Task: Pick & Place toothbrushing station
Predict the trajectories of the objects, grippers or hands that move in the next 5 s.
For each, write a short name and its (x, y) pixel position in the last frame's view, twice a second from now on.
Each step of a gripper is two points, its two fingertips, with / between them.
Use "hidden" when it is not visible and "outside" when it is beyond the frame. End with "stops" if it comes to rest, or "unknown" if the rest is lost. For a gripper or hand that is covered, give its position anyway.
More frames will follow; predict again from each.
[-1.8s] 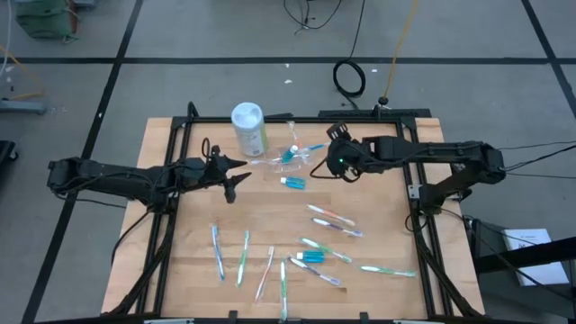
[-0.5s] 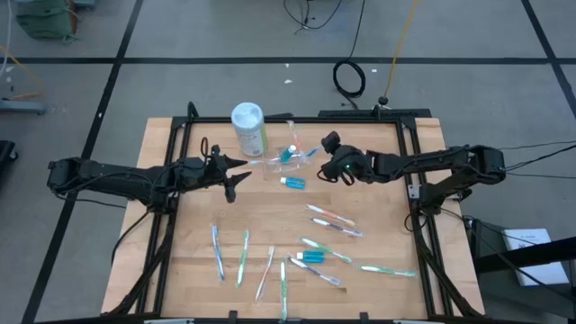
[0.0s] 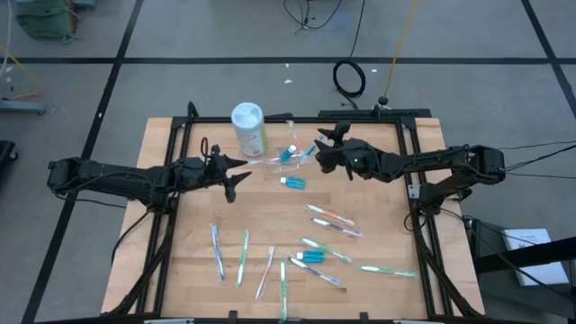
blue and white toothbrush: (218, 252) (218, 252) (218, 252) (218, 252) (218, 252) (224, 245) (241, 229) (257, 212) (268, 151) (274, 136) (276, 141)
robot's left gripper: (248, 163)/(252, 172) (251, 184)/(252, 194) (244, 200)/(247, 210) (214, 213)/(222, 218) (205, 234)/(215, 237) (203, 235)/(213, 237) (226, 232)/(226, 232) (268, 196)/(269, 197) (271, 131)/(272, 132) (279, 125)/(279, 125) (281, 134)/(282, 135)
robot's right gripper: (315, 140)/(318, 130) (306, 150)/(311, 140) (305, 151)/(309, 142) (305, 150)/(309, 140) (305, 135)/(310, 125) (308, 125)/(314, 115) (308, 124)/(314, 115) (308, 125)/(314, 116) (305, 133)/(311, 123) (303, 140)/(308, 130) (303, 142)/(308, 132)

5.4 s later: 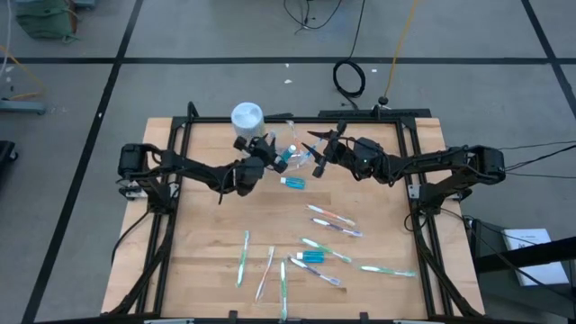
green and white toothbrush: (243, 258) (243, 258) (243, 258) (243, 258) (243, 258) (243, 258) (243, 258) (246, 251) (257, 211) (267, 155) (268, 143)
robot's left gripper: (268, 134)/(275, 138) (265, 140)/(272, 145) (269, 147)/(275, 153) (257, 156)/(262, 163) (248, 211)/(251, 218) (242, 229)/(247, 234) (246, 232)/(251, 238) (250, 234)/(250, 234) (275, 195)/(275, 195) (275, 134)/(275, 134) (278, 132)/(278, 132)

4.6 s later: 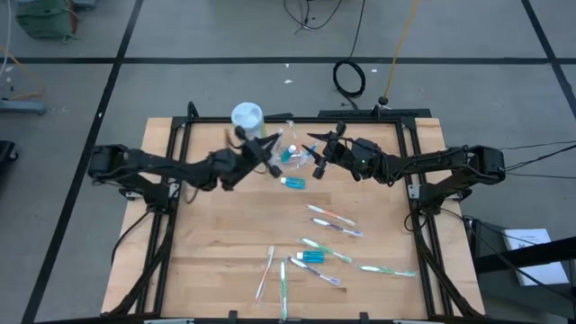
robot's left gripper: (281, 134)/(281, 134) (270, 131)/(271, 132) (265, 136)/(268, 138) (247, 129)/(256, 133) (231, 123)/(240, 128) (261, 144)/(267, 154) (271, 175)/(270, 185) (272, 183)/(269, 193) stops
robot's right gripper: (303, 144)/(308, 134) (303, 144)/(308, 134) (303, 144)/(308, 134) (303, 144)/(308, 134) (302, 151)/(306, 141) (298, 181)/(300, 170) (289, 188)/(292, 179) (295, 187)/(299, 176) (297, 192)/(300, 183) (294, 191)/(297, 182) (286, 188)/(293, 176)

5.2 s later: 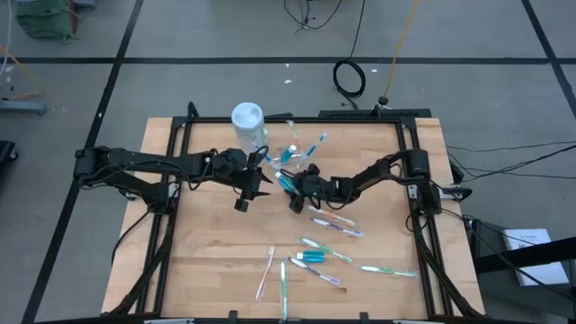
small teal toothpaste tube: (285, 182) (284, 184) (287, 188) (290, 191) (287, 195) (286, 195) (285, 194) (285, 194) (285, 194) (284, 194) (281, 181)
robot's left gripper: (272, 183)/(270, 194) (272, 184)/(270, 194) (273, 188)/(270, 198) (280, 192)/(277, 203) (281, 191)/(279, 202) (281, 187)/(279, 198) (280, 187)/(278, 198) (280, 188)/(278, 198) (280, 190)/(279, 196) (279, 191)/(278, 197) (272, 179)/(273, 185)
robot's right gripper: (286, 189)/(292, 178) (286, 191)/(289, 184) (290, 192)/(292, 184) (294, 197)/(295, 188) (290, 201)/(289, 191) (288, 200)/(288, 191) (288, 200)/(288, 191) (288, 200)/(288, 191) (288, 200)/(288, 191) (291, 202)/(291, 189) (312, 182)/(315, 169)

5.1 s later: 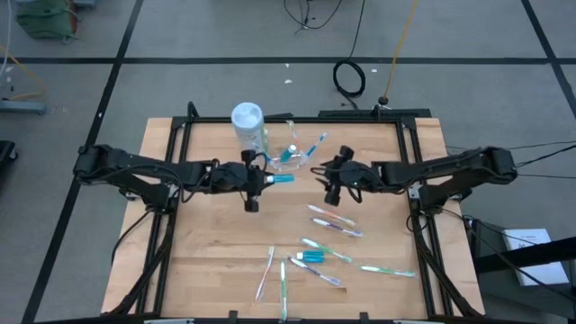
small teal toothpaste tube: (280, 178) hidden hidden hidden hidden (283, 152) stops
orange and white toothbrush: (331, 214) (331, 214) (331, 214) (331, 214) (331, 214) (331, 214) (331, 214) (331, 214) (331, 214) (333, 216) (325, 204)
robot's left gripper: (274, 175)/(274, 181) (281, 155)/(280, 160) (277, 154)/(276, 160) (280, 148)/(278, 157) (281, 147)/(281, 156) (269, 163)/(269, 171) (254, 188)/(251, 196) (257, 196)/(256, 204) stops
robot's right gripper: (317, 177)/(321, 165) (321, 175)/(326, 164) (320, 179)/(325, 168) (319, 178)/(324, 167) (319, 178)/(324, 167) (316, 178)/(321, 167) (309, 186)/(312, 175) (297, 197)/(298, 187) (324, 220)/(325, 212) (336, 223)/(339, 213) (336, 215)/(337, 212)

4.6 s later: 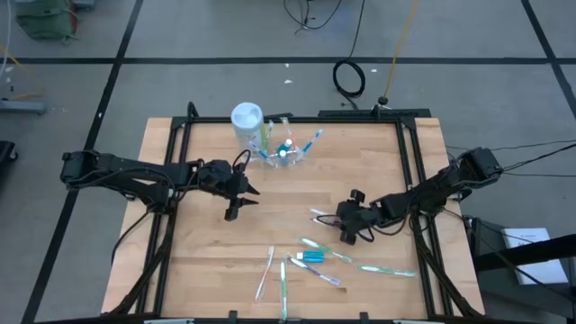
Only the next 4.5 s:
blue and white toothbrush: (307, 148) (307, 148) (307, 148) (306, 148) (304, 148) (302, 148) (296, 150) stops
small teal toothpaste tube: (283, 153) (283, 153) (283, 153) (282, 153) (281, 153) (281, 153) (271, 156) stops
orange and white toothbrush: (334, 217) (323, 201) (312, 185) (308, 171) (309, 160) (310, 148) (301, 151) (296, 154) stops
small teal toothpaste tube: (285, 147) (285, 147) (285, 147) (284, 147) (283, 147) (282, 148) (269, 150) stops
robot's left gripper: (260, 195)/(258, 203) (260, 194)/(259, 203) (262, 190)/(261, 199) (264, 189)/(263, 198) (263, 186)/(263, 195) (264, 185)/(263, 194) (264, 185)/(263, 194) (264, 185)/(263, 194) (264, 183)/(263, 192) (263, 170)/(264, 179)
robot's right gripper: (338, 221)/(341, 211) (333, 214)/(333, 213) (318, 179)/(318, 178) (306, 161)/(306, 161) (317, 138)/(317, 138) (309, 146)/(308, 146) (300, 138)/(296, 136) (295, 154)/(291, 150) (295, 150)/(295, 144) (309, 132)/(312, 126)

